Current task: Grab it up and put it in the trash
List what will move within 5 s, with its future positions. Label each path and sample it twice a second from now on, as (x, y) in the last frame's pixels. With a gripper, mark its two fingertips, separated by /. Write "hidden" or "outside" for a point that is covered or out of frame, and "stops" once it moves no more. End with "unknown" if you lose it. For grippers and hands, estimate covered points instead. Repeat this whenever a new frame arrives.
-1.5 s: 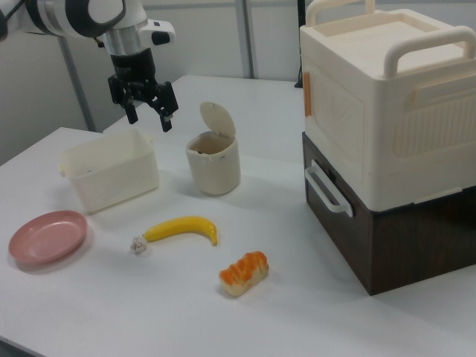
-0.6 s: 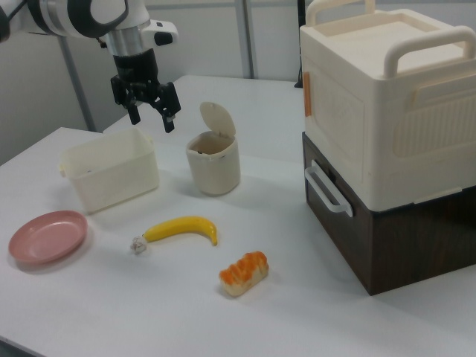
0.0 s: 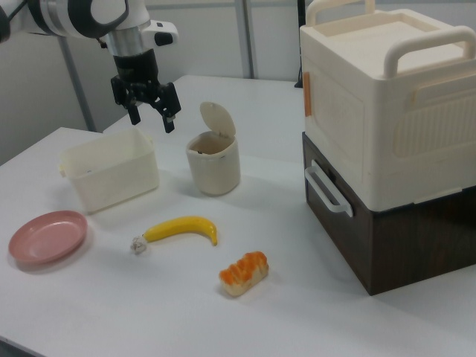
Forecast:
gripper: (170, 130)/(139, 124) (170, 130)/(139, 123) (170, 130)/(139, 123) (173, 133)/(142, 126) (175, 155)/(145, 148) (169, 188)/(140, 181) (165, 210)/(135, 202) (166, 240)/(137, 231) (158, 247)/(129, 240) (152, 247)/(122, 240) (154, 250)/(125, 243)

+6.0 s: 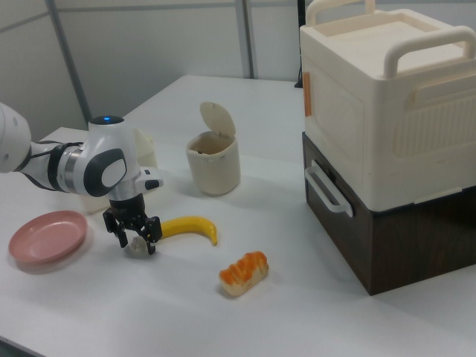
crumpled paper ball: (138, 245) (138, 244) (142, 227) (149, 200) (155, 172) (176, 156) (197, 141) hidden hidden hidden hidden
gripper: (152, 252)/(126, 246) (148, 249)/(135, 246) (146, 248)/(138, 246) (149, 229)/(140, 227) (162, 178)/(153, 176) (186, 160)/(178, 159) (204, 143)/(196, 142) (213, 145)/(205, 144) (218, 138)/(209, 137) (224, 139)/(200, 137) (220, 127)/(192, 124)

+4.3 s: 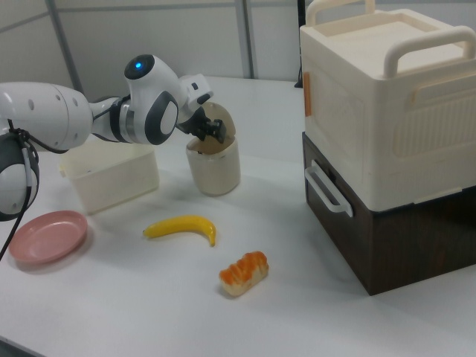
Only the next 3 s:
gripper: (222, 140)/(205, 138) (224, 132)/(197, 129) (212, 109)/(186, 106) (204, 104)/(194, 103) (197, 113)/(177, 110) (182, 122)/(153, 117) (176, 129)/(147, 121)

